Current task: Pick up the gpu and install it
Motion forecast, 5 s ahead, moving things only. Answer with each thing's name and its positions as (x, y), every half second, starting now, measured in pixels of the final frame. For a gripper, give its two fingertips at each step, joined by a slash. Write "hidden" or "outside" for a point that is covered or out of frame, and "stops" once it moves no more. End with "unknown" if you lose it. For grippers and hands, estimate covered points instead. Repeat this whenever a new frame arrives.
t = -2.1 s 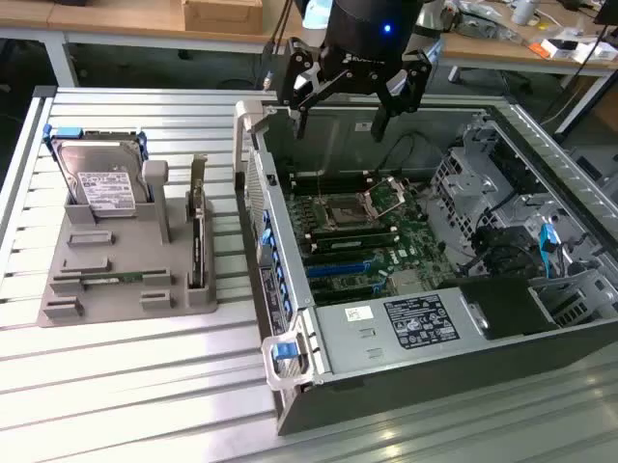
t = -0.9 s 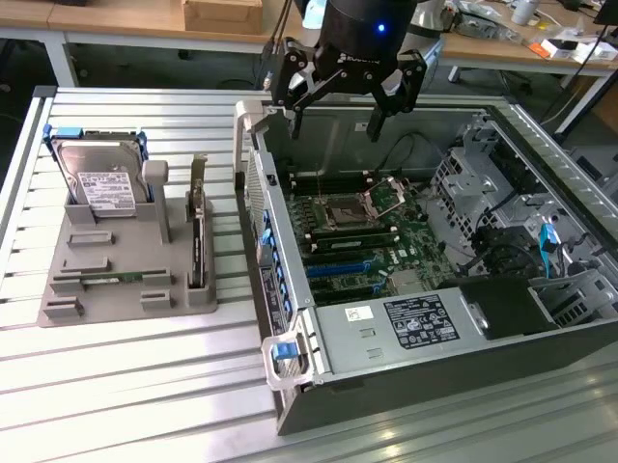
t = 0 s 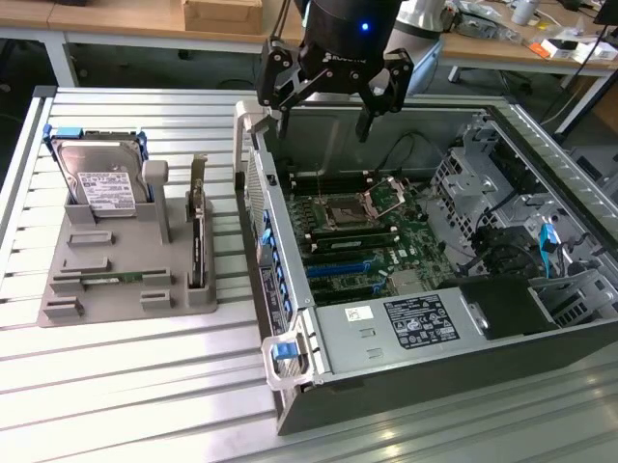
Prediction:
gripper: (358, 138)/(287, 136) (353, 138)/(281, 136) (349, 138)/(276, 137) (346, 138)/(273, 137) (343, 138)/(269, 137) (341, 138)/(267, 137) (338, 138)/(264, 137) (336, 138)/(262, 137) (335, 139)/(261, 137) stops

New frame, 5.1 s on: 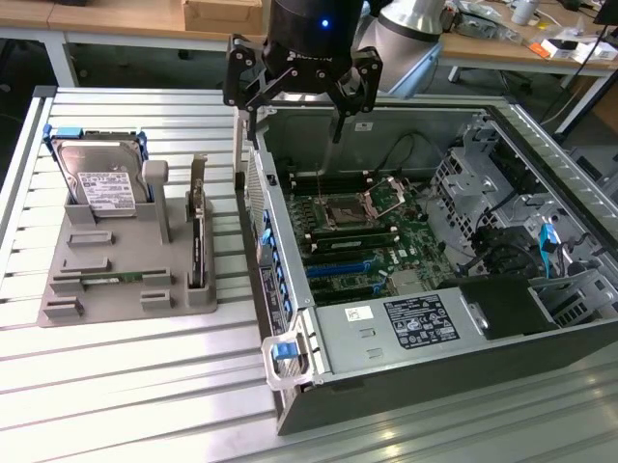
gripper: (331, 139)/(257, 137) (329, 139)/(254, 137) (325, 139)/(250, 138) (322, 139)/(246, 138) (319, 139)/(243, 138) (315, 139)/(239, 138) (312, 139)/(236, 138) (310, 140)/(234, 138) (270, 148)/(232, 147) (223, 150)/(221, 150) (196, 152)/(195, 152)

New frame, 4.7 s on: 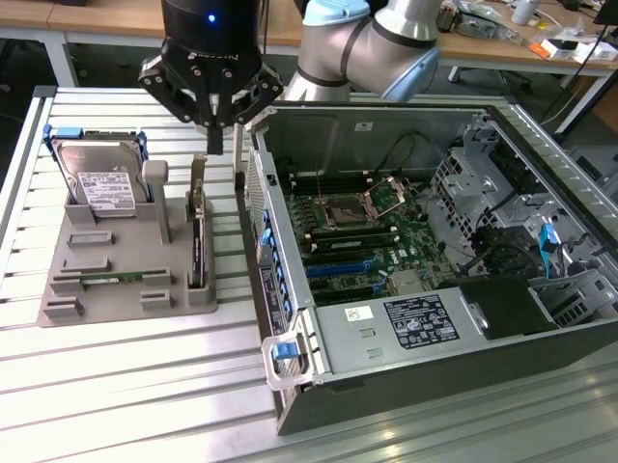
gripper: (211, 151)/(211, 151) (195, 152)/(195, 152) (195, 152)/(195, 152) (197, 152)/(193, 152) (213, 151)/(176, 151) (213, 154)/(176, 154) (213, 156)/(176, 156) (213, 157)/(176, 157) (213, 158)/(176, 158) (213, 160)/(176, 160) (213, 163)/(176, 163)

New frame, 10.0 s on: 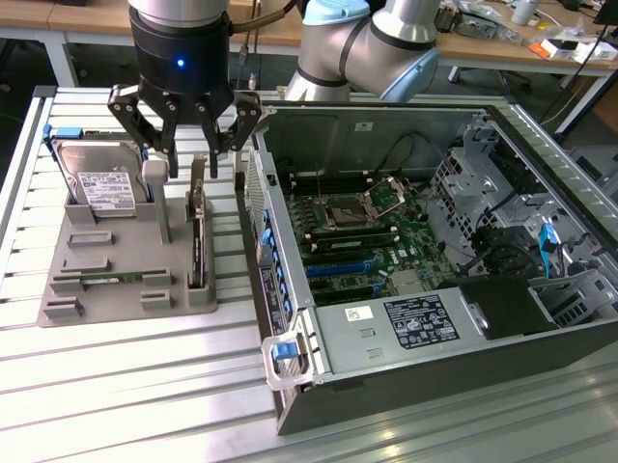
gripper: (214, 174)/(178, 174) (213, 175)/(178, 175) (213, 176)/(178, 177) (213, 178)/(178, 179) (213, 182)/(178, 182) (213, 184)/(178, 185) (213, 186)/(179, 186) (213, 189)/(179, 189) (213, 191)/(179, 192) stops

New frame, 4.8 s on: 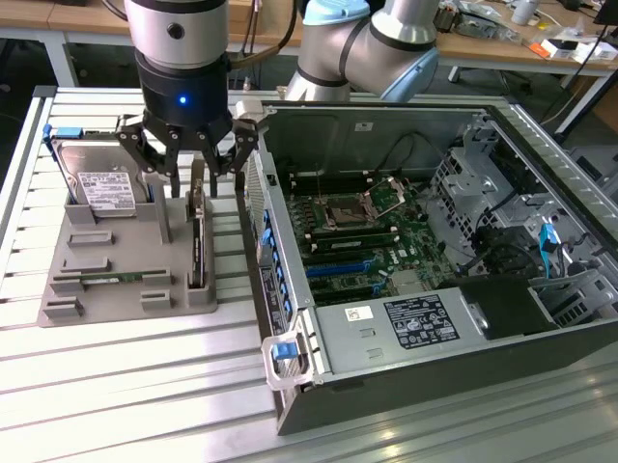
gripper: (213, 194)/(179, 194) (213, 195)/(180, 196) (213, 197)/(179, 197) (213, 199)/(179, 199) (213, 200)/(179, 201) (212, 202)/(179, 202) (212, 203)/(179, 204) (212, 204)/(179, 205) stops

